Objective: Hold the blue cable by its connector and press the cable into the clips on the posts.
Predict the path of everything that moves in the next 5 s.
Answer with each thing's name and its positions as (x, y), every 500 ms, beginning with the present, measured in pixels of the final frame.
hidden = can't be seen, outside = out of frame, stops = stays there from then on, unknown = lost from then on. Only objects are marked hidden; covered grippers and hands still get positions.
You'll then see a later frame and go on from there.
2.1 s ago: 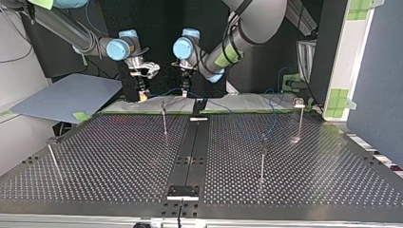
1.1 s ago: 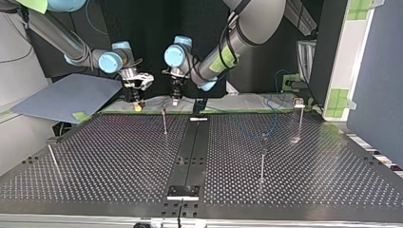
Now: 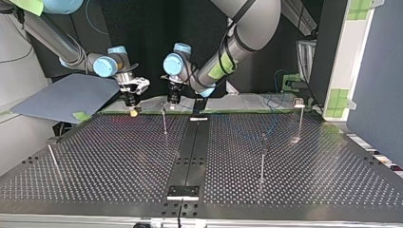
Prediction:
blue cable: (227, 118) (227, 119) (226, 119) (226, 120) (225, 121) (225, 122) (225, 123) (225, 126) (224, 129) stops
robot's left gripper: (172, 109) (171, 109) (171, 110) (168, 112) (167, 114) (171, 115) (174, 113) (178, 111) (175, 119) (178, 124) (179, 124)
robot's right gripper: (136, 111) (134, 112) (135, 112) (134, 113) (134, 113) (135, 113) (135, 113) (135, 115) (134, 117) (133, 120) (132, 121)

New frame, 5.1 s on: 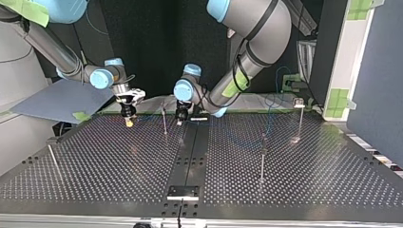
blue cable: (223, 130) (223, 133) (223, 135) (224, 135) (224, 129) (225, 124) stops
robot's left gripper: (180, 124) (184, 124) (181, 123) (172, 127) (175, 120) (173, 113) (167, 107) (167, 102) stops

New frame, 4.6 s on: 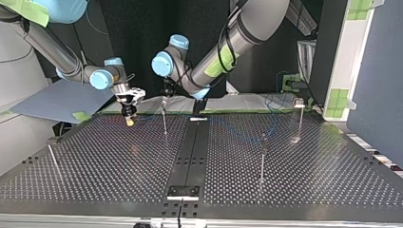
robot's left gripper: (166, 100) (167, 100) (171, 96) (168, 96) (176, 101) (185, 102) (192, 96) (202, 87) (213, 74) (222, 62) (224, 63)
robot's right gripper: (133, 120) (133, 120) (133, 120) (133, 120) (133, 120) (134, 120) (134, 120) (134, 120) (134, 120) (126, 121) (120, 126)

